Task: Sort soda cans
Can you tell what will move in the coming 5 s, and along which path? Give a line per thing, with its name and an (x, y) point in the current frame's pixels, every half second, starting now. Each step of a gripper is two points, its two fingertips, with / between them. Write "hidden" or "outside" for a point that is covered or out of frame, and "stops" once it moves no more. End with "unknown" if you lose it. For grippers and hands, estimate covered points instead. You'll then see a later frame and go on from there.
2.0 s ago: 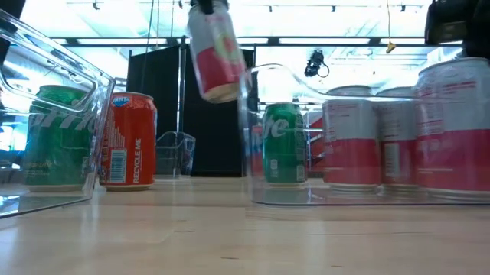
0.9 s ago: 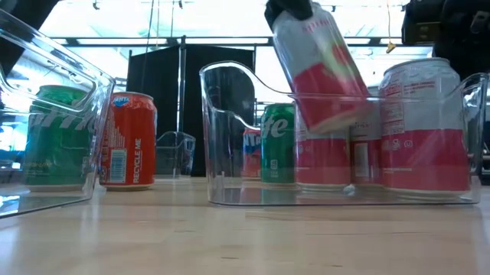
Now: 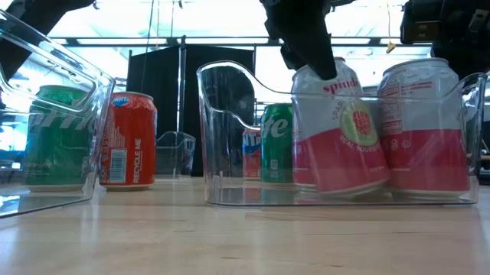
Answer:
pink and white Spindrift can: (340, 128) (348, 129) (348, 129) (348, 129) (348, 129) (348, 129) (349, 129) (366, 129) (426, 130) (438, 134) (446, 137)
pink and white Spindrift can: (423, 129) (423, 129) (421, 129) (421, 129) (421, 129) (421, 129) (422, 129) (437, 129) (484, 130) (486, 132) (487, 134)
pink and white Spindrift can: (321, 138) (320, 138) (319, 138) (318, 138) (318, 138) (318, 138) (319, 138) (330, 138) (366, 139) hidden hidden
clear plastic bin: (339, 141) (338, 141) (336, 141) (336, 141) (336, 141) (336, 141) (337, 141) (350, 141) (390, 140) (413, 138) (427, 137)
robot's left gripper: (332, 94)/(332, 80) (340, 91)/(343, 68) (307, 58)/(303, 41) (287, 30)/(287, 30) (339, 42)/(339, 42) (255, 14)/(254, 14) (184, 75)/(184, 75) (212, 106)/(212, 105) (289, 116)/(289, 116) (386, 100)/(386, 100) (355, 8)/(355, 8)
robot's right gripper: (419, 113)/(419, 113) (418, 113)/(418, 113) (420, 109)/(420, 110) (430, 98)/(429, 99) (431, 98)/(431, 98) (424, 97)/(424, 97) (404, 34)/(404, 35) (399, 16)/(399, 17) (401, 13)/(401, 13) outside outside

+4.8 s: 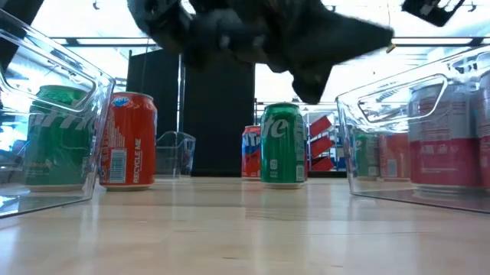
pink and white Spindrift can: (446, 137) (446, 138) (442, 139) (426, 140) (410, 142) (412, 140) (419, 138) (424, 138) (429, 137) hidden hidden
pink and white Spindrift can: (487, 133) (487, 135) (485, 136) (478, 137) (470, 139) (475, 137) (481, 135) (483, 135) (484, 134) hidden hidden
clear plastic bin: (426, 137) (428, 137) (428, 137) (427, 138) (425, 139) (428, 137) (430, 135) (432, 134) (437, 132) (459, 124) (482, 116)
robot's left gripper: (390, 34)/(390, 34) outside outside outside (209, 1)/(209, 0) (205, 13)/(205, 12) (205, 12)/(205, 12) (202, 19)/(202, 19) (200, 30)/(200, 30) (191, 32)/(191, 32) (197, 33)/(197, 33)
robot's right gripper: outside outside outside outside outside outside (444, 27)/(444, 27) (354, 108)/(354, 108) (406, 131)/(406, 131) (473, 119)/(473, 119) (390, 95)/(390, 95)

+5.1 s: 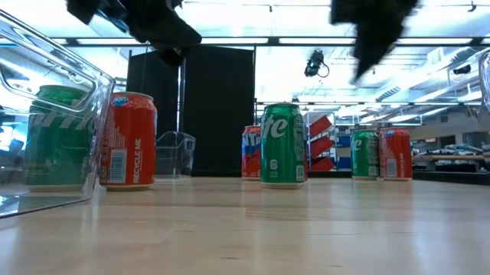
orange Fanta can: (256, 153) (256, 153) (250, 153) (237, 152) stops
robot's left gripper: (200, 38)/(200, 38) (211, 61)/(211, 61) (203, 70)/(203, 70) (204, 77)/(204, 77) (222, 92)/(223, 90) (230, 104)/(239, 97) (225, 120)/(235, 115) (227, 129)/(236, 125) (230, 125)/(238, 121) (228, 86)/(231, 84) (208, 80)/(209, 80)
robot's right gripper: (349, 81)/(349, 81) (281, 101)/(281, 101) (271, 147)/(271, 147) (244, 136)/(244, 136) (284, 74)/(286, 76) (308, 85)/(310, 88) (304, 85)/(306, 88) (303, 82)/(305, 86) (303, 81)/(304, 85) (302, 81)/(304, 85) (294, 81)/(294, 81)

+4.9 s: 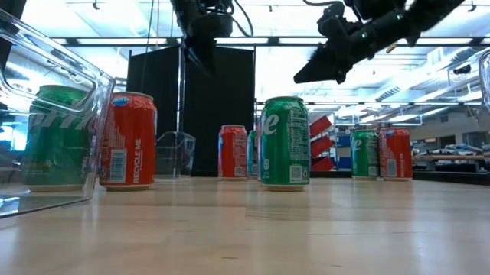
orange Fanta can: (233, 153) (233, 153) (233, 153) (233, 153) (231, 152) (232, 152) (234, 153) (246, 153) (252, 153) stops
robot's left gripper: (214, 78)/(214, 78) (215, 97)/(216, 95) (226, 119)/(231, 115) (231, 130)/(237, 125) (231, 128)/(237, 123) (224, 129)/(230, 124) (229, 132)/(236, 127) (241, 136)/(248, 130) (238, 137)/(242, 132) (233, 117)/(234, 115) (234, 108)/(234, 107)
robot's right gripper: (294, 79)/(294, 80) (296, 86)/(296, 87) (296, 86)/(296, 87) (296, 87)/(297, 88) (296, 86)/(297, 88) (295, 84)/(296, 86) (295, 84)/(296, 87) (295, 84)/(296, 87) (295, 84)/(296, 87) (293, 82)/(295, 85) (280, 127)/(280, 127)

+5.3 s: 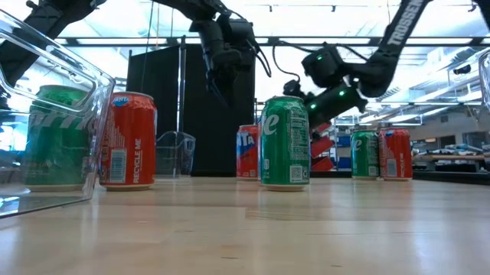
orange Fanta can: (250, 153) (222, 152) stops
robot's left gripper: (231, 110)/(232, 109) (229, 111)/(234, 106) (222, 113)/(229, 109) (219, 120)/(228, 115) (221, 128)/(229, 122) (223, 135)/(231, 128) (222, 136)/(230, 129) (222, 136)/(229, 130) (222, 129)/(229, 122) (220, 129)/(227, 121) (222, 128)/(230, 115)
robot's right gripper: (266, 140)/(266, 140) (236, 141)/(236, 141) (258, 116)/(258, 116) (278, 108)/(278, 108) (278, 108)/(278, 108) (276, 106)/(276, 106) (274, 102)/(274, 102) (267, 119)/(268, 120) (265, 114)/(267, 116) stops

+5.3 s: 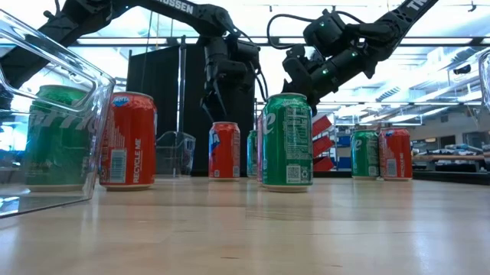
orange Fanta can: (224, 151) (224, 151) (224, 151) (225, 151) (217, 131) (206, 105) (186, 86) hidden hidden hidden hidden
robot's left gripper: (219, 129)/(229, 117) (224, 128)/(234, 118) (218, 135)/(227, 127) (215, 149)/(223, 144) (218, 144)/(223, 140) (215, 97)/(225, 94) (179, 84)/(191, 82) (130, 110)/(144, 109) (122, 134)/(137, 134) (115, 145)/(131, 147) (117, 147)/(134, 149)

